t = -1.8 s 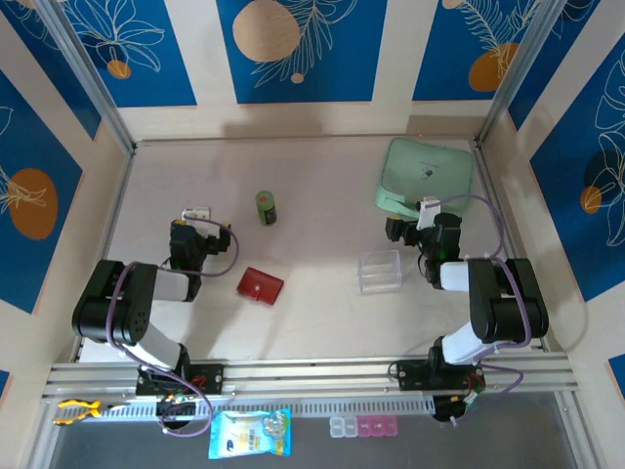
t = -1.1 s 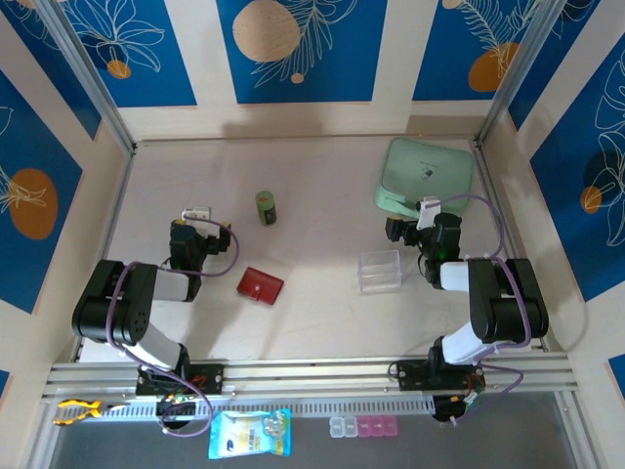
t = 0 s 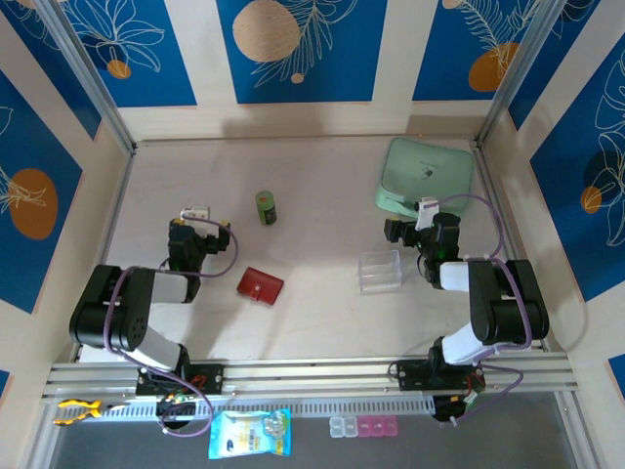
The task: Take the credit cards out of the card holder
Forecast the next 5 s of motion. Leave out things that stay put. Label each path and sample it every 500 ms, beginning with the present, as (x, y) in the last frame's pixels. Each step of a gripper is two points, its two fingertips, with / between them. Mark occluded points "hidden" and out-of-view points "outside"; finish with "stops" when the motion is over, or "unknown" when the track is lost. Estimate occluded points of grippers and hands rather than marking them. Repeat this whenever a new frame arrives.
clear plastic card stand: (380, 272) (380, 272) (380, 272) (380, 272) (380, 272) (381, 272) (377, 267) (353, 247) (329, 228) stops
robot's left gripper: (185, 218)/(219, 220) (179, 212)/(214, 212) (180, 204)/(215, 202) (186, 215)/(221, 217) stops
robot's right gripper: (399, 216)/(430, 218) (389, 208)/(419, 208) (395, 222)/(418, 226) (404, 245)/(416, 247) (406, 251)/(413, 253) (406, 255)/(410, 256) (404, 252)/(406, 252) (378, 228)/(379, 228) (351, 211)/(352, 211) stops

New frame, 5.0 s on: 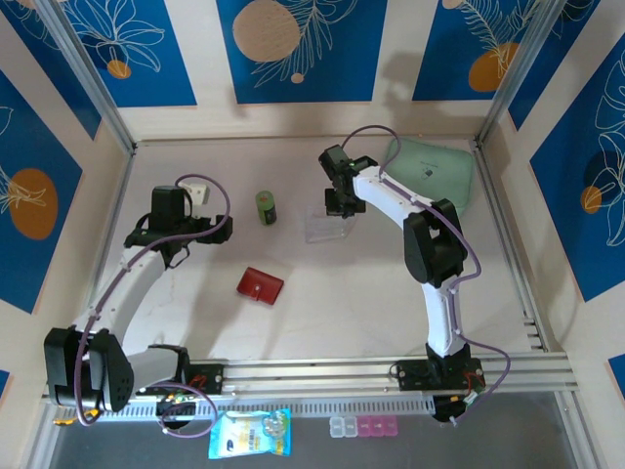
red card holder: (260, 285) (260, 285) (260, 285) (260, 285) (260, 285) (260, 286) (260, 292) (264, 297) (267, 298) (277, 286) (285, 284)
robot's left gripper: (189, 218)/(223, 221) (190, 218)/(225, 221) (190, 218)/(225, 221) (201, 224)/(232, 224) (252, 247)/(279, 250) (263, 264)/(289, 269) (250, 276)/(279, 282) (254, 293)/(283, 303) (257, 290)/(283, 299) (264, 279)/(288, 286) (272, 278)/(299, 282)
robot's right gripper: (348, 208)/(350, 208) (348, 207)/(350, 207) (347, 210)/(352, 211) (346, 198)/(353, 199) (351, 217)/(359, 219) (355, 224)/(365, 227) (360, 233)/(371, 236) (360, 239)/(372, 242) (361, 238)/(373, 241) (367, 233)/(379, 237) (365, 233)/(376, 236)

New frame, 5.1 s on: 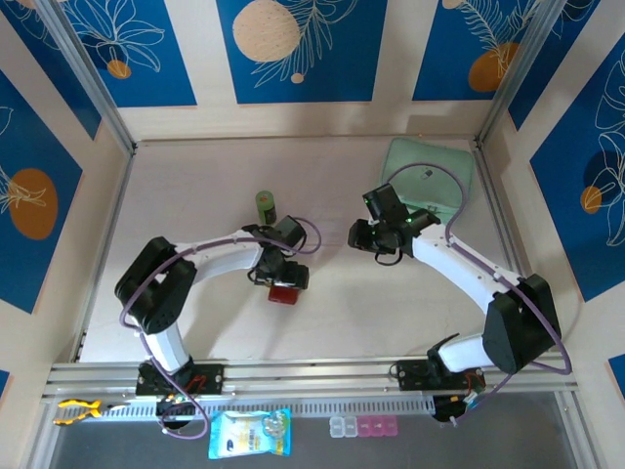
robot's left gripper: (273, 280)/(300, 284) (271, 280)/(296, 281) (255, 279)/(270, 274) (256, 281)/(263, 278) (260, 280)/(264, 278) (266, 278)/(269, 276) (277, 284)/(280, 282) (281, 286)/(284, 284) stops
robot's right gripper: (361, 234)/(373, 238) (335, 244)/(348, 246) (303, 263)/(314, 265) (294, 274)/(305, 275) (293, 278)/(304, 278) (296, 279)/(301, 280) (298, 279)/(299, 279) (301, 279)/(302, 279) (313, 281)/(314, 282) (308, 280)/(316, 281) (312, 283)/(319, 284)

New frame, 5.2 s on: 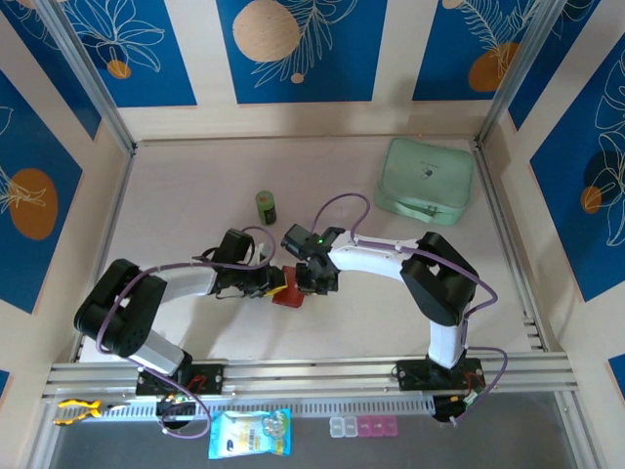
robot's left gripper: (281, 286)/(286, 283) (276, 283)/(283, 279) (258, 273)/(269, 269) (251, 273)/(262, 269) (251, 277)/(258, 273) (258, 285)/(261, 284) (259, 291)/(261, 290) (258, 291)/(260, 290) (258, 287)/(260, 286) (261, 291)/(263, 291) (260, 294)/(262, 293)
robot's right gripper: (312, 284)/(318, 285) (314, 284)/(316, 284) (315, 275)/(316, 275) (305, 270)/(305, 270) (290, 271)/(290, 271) (322, 282)/(323, 282) (331, 283)/(331, 283) (332, 285)/(333, 284) (334, 276)/(341, 275) (300, 271)/(311, 269) (310, 277)/(330, 274)

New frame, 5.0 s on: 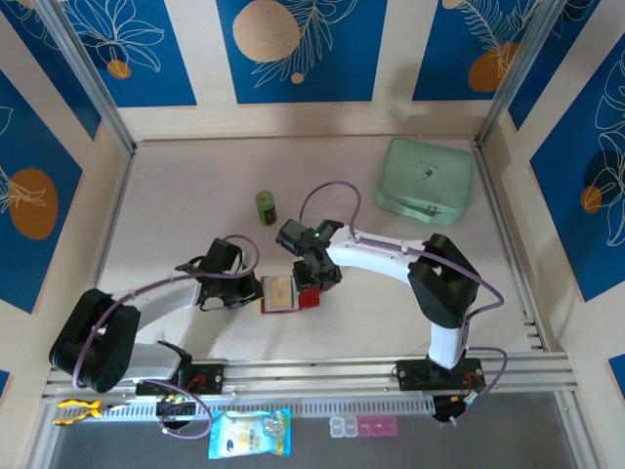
robot's left gripper: (260, 294)/(262, 293) (259, 295)/(262, 294) (259, 295)/(261, 294) (261, 284)/(264, 283) (264, 284)/(267, 283) (268, 283)/(270, 282) (268, 291)/(270, 291) stops
robot's right gripper: (310, 277)/(330, 274) (317, 284)/(339, 281) (316, 286)/(337, 283) (315, 285)/(336, 282) (303, 274)/(323, 274) (293, 273)/(305, 274) (296, 277)/(302, 278) (290, 276)/(295, 278) (289, 280)/(295, 282) (289, 283)/(294, 285) (286, 284)/(290, 286)

